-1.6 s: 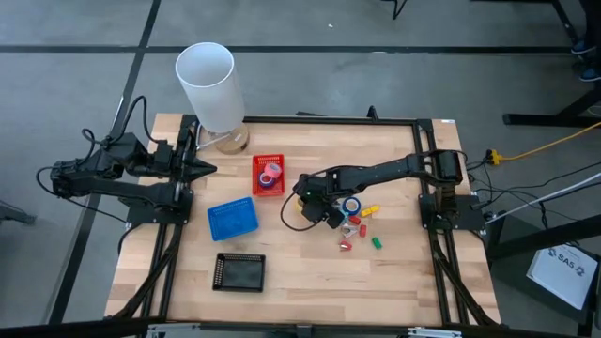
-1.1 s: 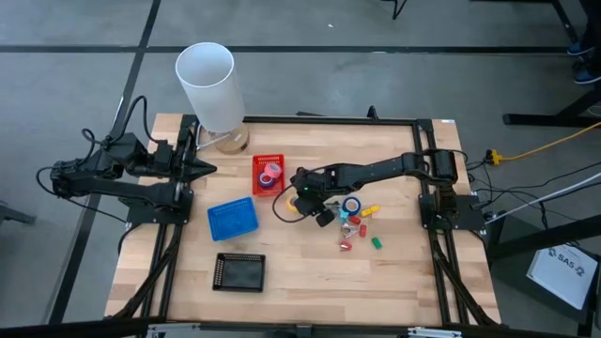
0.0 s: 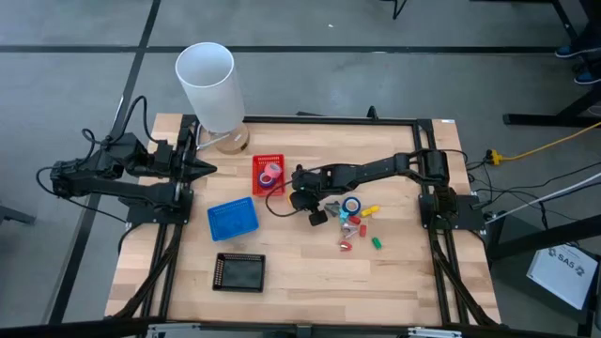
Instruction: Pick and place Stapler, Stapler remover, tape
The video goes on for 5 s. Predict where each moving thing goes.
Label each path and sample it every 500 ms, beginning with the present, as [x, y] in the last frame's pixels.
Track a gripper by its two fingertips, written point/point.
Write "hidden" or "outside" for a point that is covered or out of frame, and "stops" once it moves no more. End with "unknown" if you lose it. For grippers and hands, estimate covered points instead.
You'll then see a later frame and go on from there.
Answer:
yellow tape roll: [296, 199] [285, 191] [273, 183] [262, 175] stops
robot's right gripper: [298, 205]/[297, 204] [284, 200]/[283, 198] [259, 188]/[259, 186] [263, 181]/[262, 179] [266, 177]/[265, 167] [267, 179]/[265, 163] [279, 177]/[279, 161] [292, 194]/[290, 177] [303, 203]/[301, 185] [325, 207]/[323, 190] [347, 211]/[348, 195]

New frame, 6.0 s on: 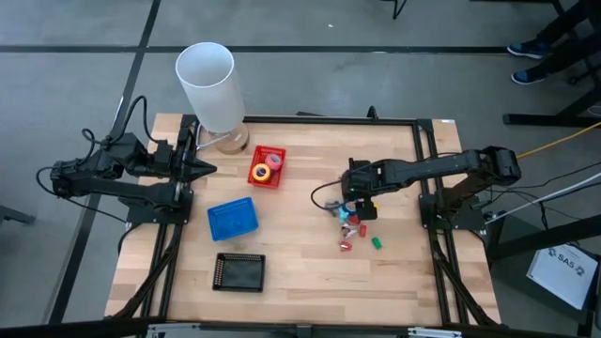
large blue tape roll: [351, 206] [351, 206] [351, 206] [347, 203] [343, 201] [335, 197] [312, 188] [280, 183] [268, 174] [272, 171] [272, 172]
robot's right gripper: [355, 202]/[353, 186] [356, 199]/[352, 184] [351, 204]/[350, 191] [351, 217]/[350, 204] [348, 216]/[349, 209] [344, 209]/[344, 207] [316, 196]/[315, 194] [280, 190]/[280, 188] [268, 181]/[267, 179] [271, 179]/[271, 173] [273, 175]/[273, 161]

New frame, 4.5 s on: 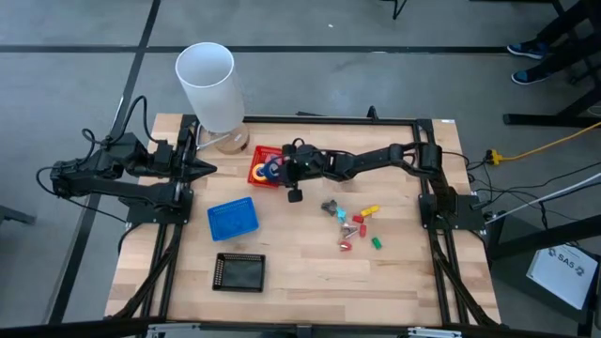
yellow tape roll: [261, 172] [261, 172] [261, 172] [261, 172] [261, 169] [260, 162] stops
large blue tape roll: [272, 171] [272, 172] [272, 174] [272, 175] [272, 171] [272, 160] [272, 155] stops
red plastic basket: [267, 167] [267, 167] [267, 167] [267, 167] [266, 164] [263, 155] stops
pink tape roll: [273, 161] [273, 161] [273, 161] [273, 161] [271, 158] [264, 150] stops
robot's right gripper: [271, 179]/[271, 173] [273, 175]/[273, 161] [274, 179]/[274, 164] [278, 199]/[275, 184] [274, 210]/[269, 196] [279, 191]/[277, 178] [289, 186]/[289, 172] [326, 196]/[327, 180] [347, 196]/[349, 181] [360, 196]/[360, 182] [370, 196]/[370, 181]

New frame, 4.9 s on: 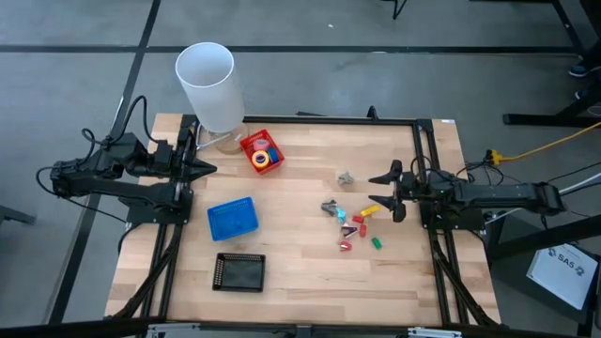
robot's left gripper: [217, 169]/[217, 169] [217, 169]/[217, 169] [217, 169]/[217, 169] [217, 169]/[217, 169] [217, 169]/[217, 169] [217, 169]/[217, 169] [217, 168]/[217, 169] [229, 170]/[229, 171] [269, 186]/[268, 193] [295, 186]/[295, 194] [322, 201]/[319, 208]

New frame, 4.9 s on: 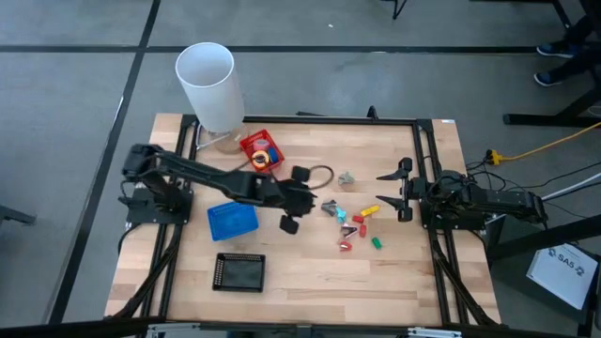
dark staple remover: [330, 207] [330, 207] [330, 207] [330, 207] [327, 205] [318, 199] hidden hidden hidden hidden hidden
robot's left gripper: [317, 197]/[315, 205] [335, 205]/[332, 211] [332, 211]/[329, 217] [331, 215]/[330, 215] [328, 210]/[328, 210] [309, 204]/[309, 204] [267, 220]/[267, 220] [240, 215]/[240, 215] [243, 217]/[243, 217] [252, 214]/[252, 214] [257, 202]/[258, 208]

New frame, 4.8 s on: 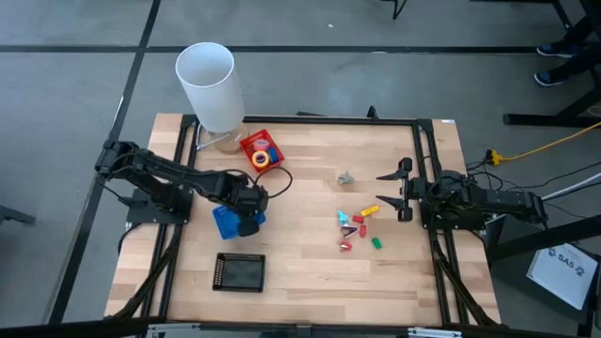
robot's left gripper: [253, 209]/[253, 212] [270, 194]/[270, 201] [302, 190]/[301, 198] [327, 191]/[325, 198] [336, 183]/[333, 190] [339, 184]/[336, 191] [348, 174]/[347, 181] [350, 183]/[346, 188] [351, 177]/[348, 181] [348, 180]/[348, 180] [339, 183]/[339, 183]

